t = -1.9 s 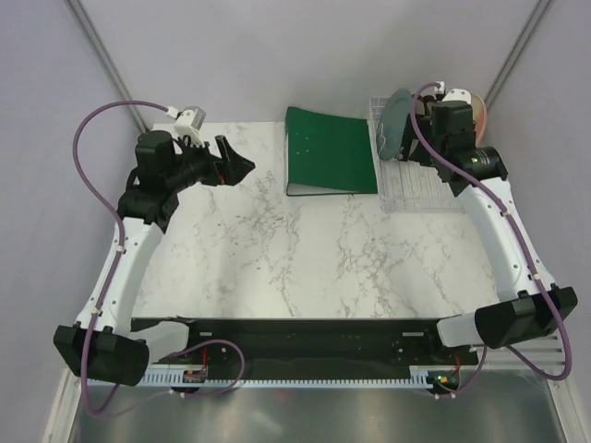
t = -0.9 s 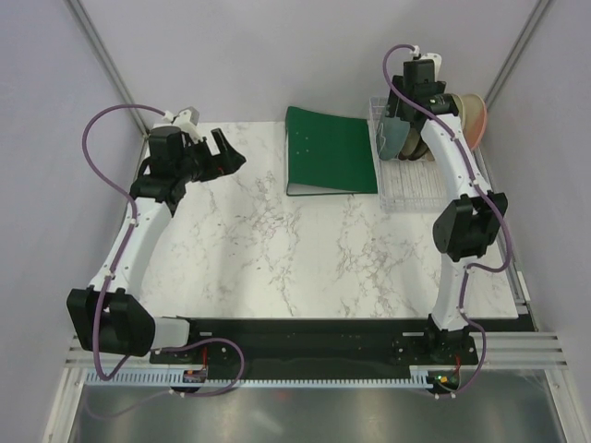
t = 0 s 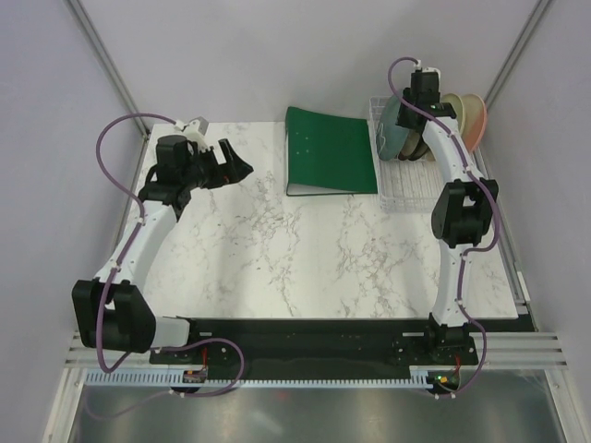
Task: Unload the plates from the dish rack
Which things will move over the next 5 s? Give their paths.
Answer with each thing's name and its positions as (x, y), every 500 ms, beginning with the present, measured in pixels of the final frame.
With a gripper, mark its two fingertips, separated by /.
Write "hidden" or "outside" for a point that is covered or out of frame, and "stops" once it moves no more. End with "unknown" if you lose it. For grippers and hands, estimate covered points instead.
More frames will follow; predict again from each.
grey-blue plate: (394, 125) (394, 125) (394, 125) (394, 120) (411, 102) (364, 122) (338, 146) (309, 155) (309, 160) (314, 164) (290, 163)
robot's left gripper: (227, 173)/(251, 168) (230, 175)/(254, 169) (232, 176)/(255, 170) (234, 178)/(257, 172) (236, 182)/(258, 176) (259, 175)/(271, 165) (270, 174)/(276, 164) (286, 175)/(287, 166) (288, 164)/(288, 164) (290, 164)/(290, 164) (265, 163)/(265, 163)
robot's right gripper: (401, 122)/(410, 123) (403, 124)/(409, 125) (409, 123)/(409, 123) (408, 113)/(408, 113) (430, 93)/(430, 93) (384, 121)/(384, 121) (355, 143)/(355, 143) (328, 153)/(328, 153) (329, 161)/(329, 161) (322, 159)/(344, 161) (337, 144)/(361, 147)

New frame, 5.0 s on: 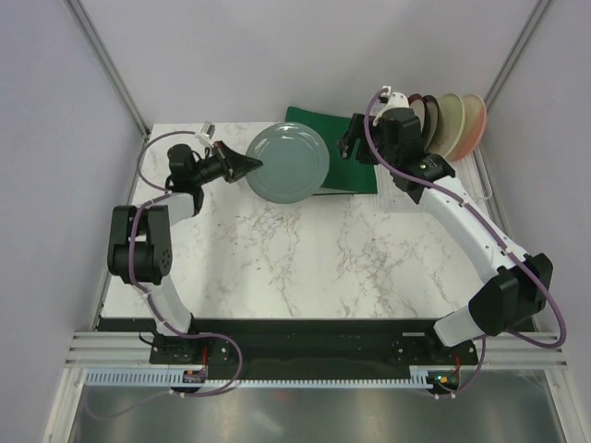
grey-blue plate: (287, 162) (241, 155) (234, 162) (234, 167) stops
red-rimmed cream plate: (412, 127) (412, 127) (412, 127) (412, 127) (412, 127) (412, 127) (412, 127) (412, 126) (417, 117) (409, 106) (373, 112)
robot's left gripper: (261, 162)/(261, 162) (215, 159)/(215, 158) (214, 166)/(214, 165) (213, 171)/(213, 170) (213, 173)/(217, 166) (207, 177)/(217, 160) (195, 182)/(209, 163) (208, 172)/(224, 155) (229, 167)/(246, 153) (250, 163)/(266, 152) (281, 166)/(289, 155)
robot's right gripper: (339, 144)/(362, 146) (390, 128)/(414, 134) (407, 113)/(431, 119) (407, 111)/(430, 116) (412, 116)/(431, 120) (423, 118)/(430, 118) (424, 117)/(430, 118) (423, 118)/(429, 118) (431, 108)/(437, 109) (438, 94)/(444, 95) (396, 98)/(402, 98)

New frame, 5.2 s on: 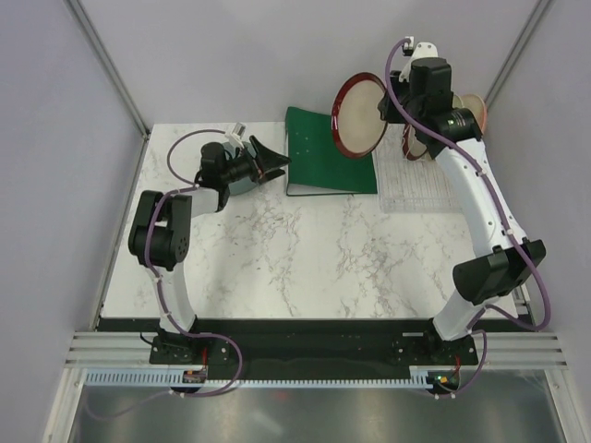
red-rimmed cream plate: (359, 114) (343, 137) (329, 155) (330, 155) (328, 154) (318, 160) (288, 166) (245, 171) (242, 180) (234, 166) (231, 164)
robot's left gripper: (284, 170)/(290, 160) (298, 166)/(299, 156) (312, 163)/(312, 154) (310, 157)/(310, 156) (303, 153)/(304, 153) (295, 159)/(295, 159) (259, 163)/(260, 163) (220, 178)/(220, 178) (217, 182)/(217, 182) (209, 166)/(209, 166) (209, 168)/(210, 167)
robot's right gripper: (383, 104)/(388, 104) (368, 127)/(373, 127) (352, 148)/(357, 149) (355, 143)/(359, 144) (353, 144)/(361, 145) (340, 146)/(356, 149) (339, 141)/(356, 144) (351, 143)/(368, 147) (359, 151)/(376, 154) (378, 153)/(395, 157) (386, 156)/(403, 160)

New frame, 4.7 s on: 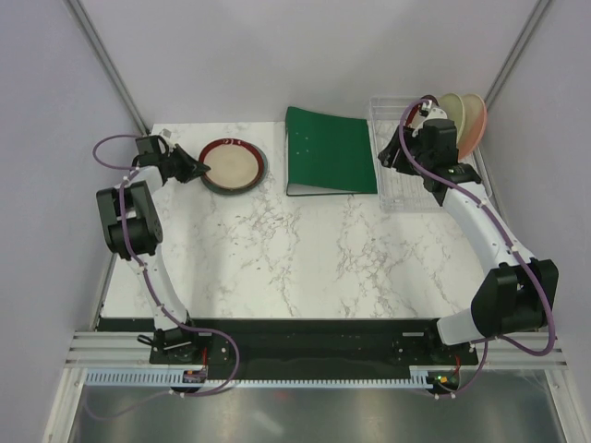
red-rimmed cream plate: (422, 127) (422, 127) (422, 127) (422, 127) (422, 127) (421, 127) (420, 126) (420, 124) (413, 110) (381, 124) (351, 148)
robot's left gripper: (209, 169)/(209, 169) (209, 173)/(214, 164) (208, 173)/(219, 156) (202, 177)/(218, 161) (196, 188)/(217, 175) (189, 185)/(212, 171) (226, 162)/(226, 162) (238, 168)/(258, 160) (252, 166)/(270, 158) (274, 162)/(286, 154) (304, 168)/(308, 160)
robot's right gripper: (381, 156)/(397, 160) (398, 135)/(416, 140) (411, 119)/(431, 123) (419, 116)/(439, 118) (421, 124)/(440, 125) (435, 116)/(453, 118) (435, 119)/(436, 119) (435, 119)/(438, 119) (444, 102)/(448, 102) (398, 116)/(402, 116) (369, 145)/(373, 145)

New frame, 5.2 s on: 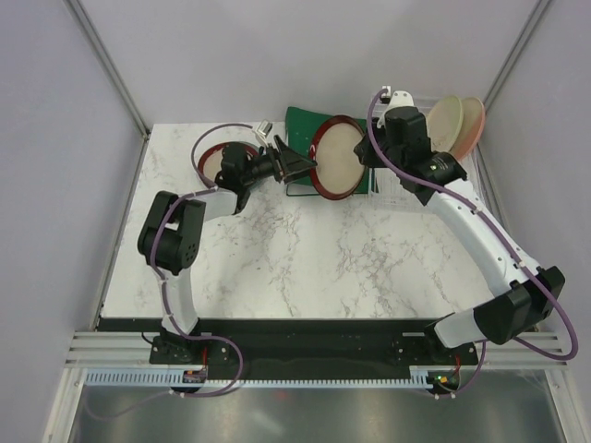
red-rimmed cream plate: (338, 157) (334, 161) (335, 163) (306, 170) (250, 160) (232, 159) (229, 161) stops
robot's left gripper: (312, 171)/(316, 163) (318, 163)/(318, 162) (311, 161)/(312, 161) (281, 166)/(282, 166) (226, 161)/(227, 160) (213, 167)/(214, 166) (208, 165)/(209, 164) (206, 173)/(219, 156) (193, 179)/(211, 163) (185, 180)/(207, 165) (231, 171)/(252, 164)
robot's right gripper: (359, 148)/(363, 148) (357, 154)/(361, 154) (346, 157)/(368, 159) (335, 148)/(359, 148) (339, 147)/(363, 147) (350, 148)/(375, 148) (364, 147)/(389, 149) (398, 128)/(426, 131) (435, 114)/(464, 117) (449, 111)/(472, 115) (446, 118)/(463, 121)

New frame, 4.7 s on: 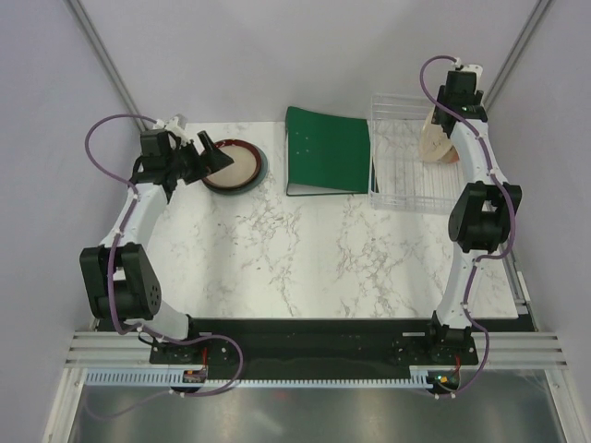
cream and green plate with sprig: (441, 129) (442, 129) (442, 128) (444, 127) (444, 124) (435, 116) (385, 129) (351, 146) (330, 156) (330, 163) (326, 180)
robot's left gripper: (210, 171)/(231, 160) (241, 171)/(261, 166) (246, 172)/(265, 167) (255, 174)/(274, 169) (260, 176)/(279, 171) (267, 178)/(285, 172) (281, 169)/(294, 164) (303, 171)/(309, 162) (314, 159)/(315, 156) (309, 158)/(309, 157) (299, 174)/(299, 173)
robot's right gripper: (445, 119)/(464, 122) (450, 118)/(465, 121) (459, 121)/(459, 121) (459, 123)/(460, 124) (458, 112)/(459, 112) (473, 100)/(474, 100) (408, 123)/(409, 123) (370, 137)/(371, 137) (354, 152)/(355, 152) (358, 154)/(361, 154) (347, 167)/(364, 169)

